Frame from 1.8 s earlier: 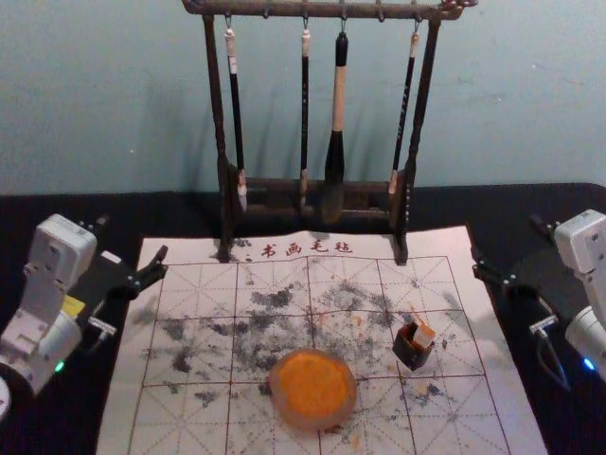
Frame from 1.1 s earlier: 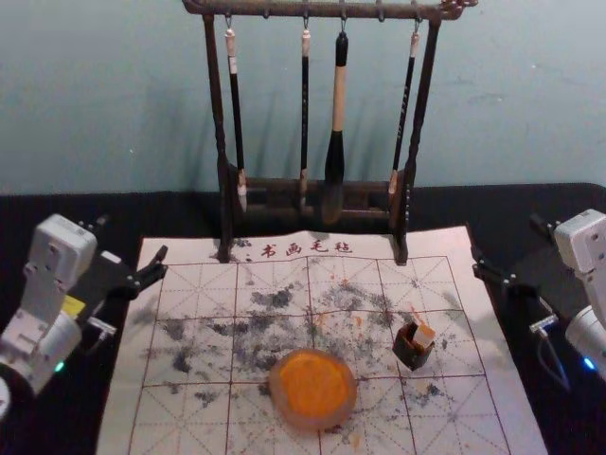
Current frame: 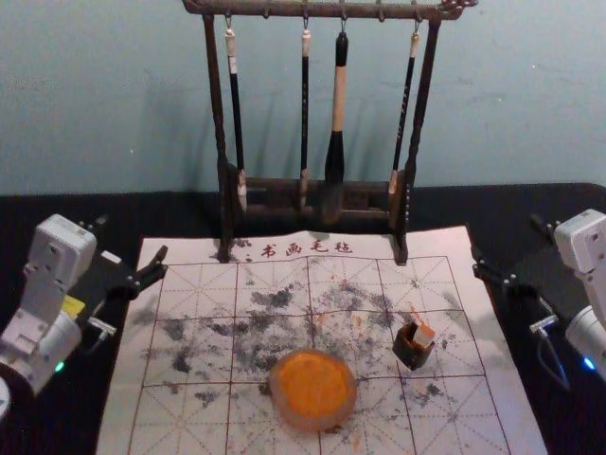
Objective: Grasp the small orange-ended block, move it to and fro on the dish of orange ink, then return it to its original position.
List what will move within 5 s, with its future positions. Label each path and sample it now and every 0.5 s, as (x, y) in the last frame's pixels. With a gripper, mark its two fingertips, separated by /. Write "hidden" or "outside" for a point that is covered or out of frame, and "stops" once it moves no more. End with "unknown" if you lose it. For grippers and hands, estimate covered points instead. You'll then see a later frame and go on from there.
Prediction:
small orange-ended block: (419, 343) (419, 343) (419, 343) (419, 343) (419, 343) (419, 343) (419, 343) (421, 342) (423, 342) (423, 337) (418, 318)
robot's right gripper: (477, 247)/(532, 217) (475, 241)/(530, 209) (427, 300)/(474, 256) (409, 345)/(450, 300) (405, 351)/(445, 307) (406, 349)/(446, 306) (409, 344)/(442, 309) (419, 334)/(433, 319) (426, 330)/(431, 325) (425, 327)/(429, 322) (426, 304)/(431, 299)

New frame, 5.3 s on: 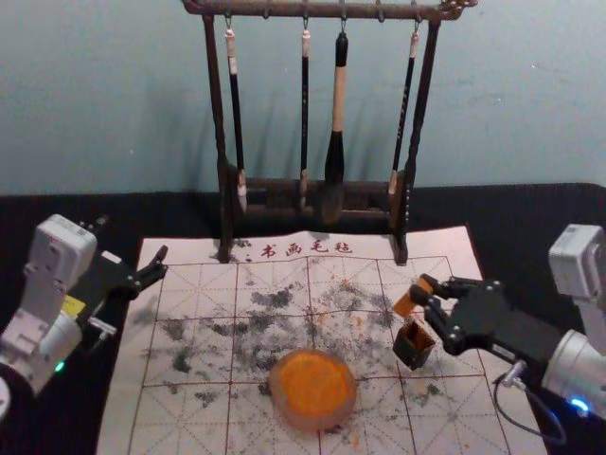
small orange-ended block: (413, 297) (367, 322) (345, 364) (332, 385) (322, 391) (315, 391) (310, 382) (321, 375) (335, 370) (334, 380) (323, 388)
robot's right gripper: (415, 286)/(420, 281) (369, 311)/(373, 306) (341, 354)/(345, 347) (325, 381)/(328, 374) (315, 386)/(318, 378) (309, 384)/(312, 377) (304, 375)/(307, 368) (312, 358)/(315, 351) (333, 355)/(336, 349) (333, 369)/(335, 362) (319, 380)/(322, 373)

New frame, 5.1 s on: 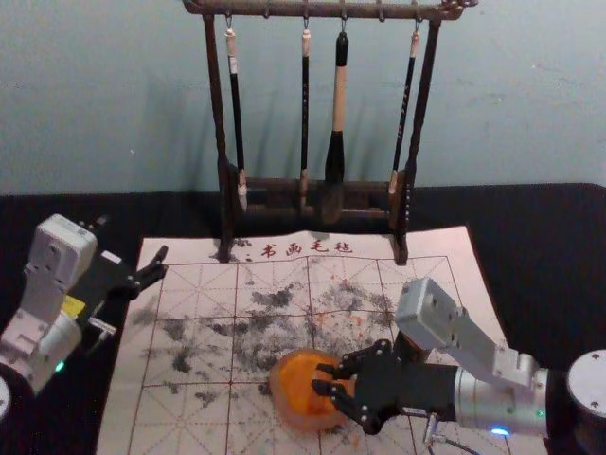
small orange-ended block: (320, 389) (326, 375) (332, 362) (336, 379) (327, 391) (313, 377) (320, 379) (326, 382) (326, 383) (318, 380) (320, 369)
robot's right gripper: (316, 379)/(319, 372) (315, 360)/(318, 353) (329, 349)/(332, 343) (333, 369)/(336, 362) (322, 384)/(324, 377) (310, 366)/(312, 359) (319, 350)/(322, 343) (329, 360)/(332, 353) (322, 378)/(325, 371) (314, 369)/(316, 362) (316, 358)/(318, 351)

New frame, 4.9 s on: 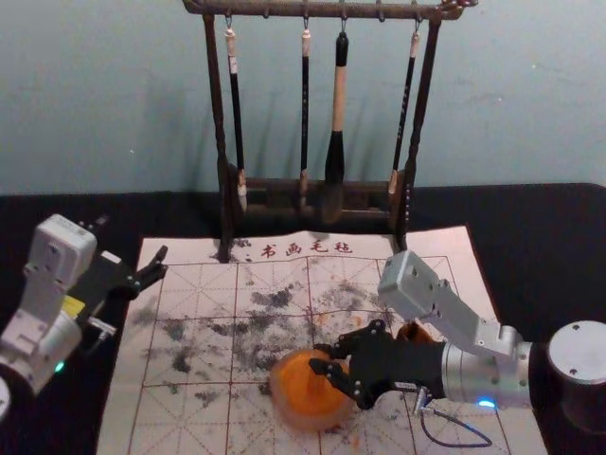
small orange-ended block: (317, 370) (330, 365) (343, 356) (374, 325) (411, 313) (422, 315) (420, 326) (416, 336) stops
robot's right gripper: (314, 359)/(317, 353) (327, 353)/(330, 346) (336, 349)/(339, 342) (373, 313)/(376, 307) (414, 298)/(417, 293) (422, 302)/(426, 296) (419, 314)/(422, 309) (413, 325)/(416, 319) stops

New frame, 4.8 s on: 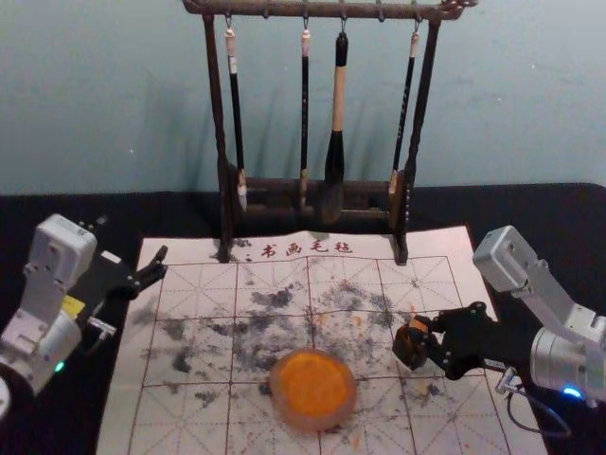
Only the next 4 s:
small orange-ended block: (415, 339) (415, 339) (426, 339) stops
robot's right gripper: (413, 328)/(416, 323) (412, 328)/(416, 323) (403, 338)/(419, 312) (397, 349)/(427, 302) (395, 334)/(429, 286) (451, 242)/(507, 211) (496, 280)/(555, 260) stops

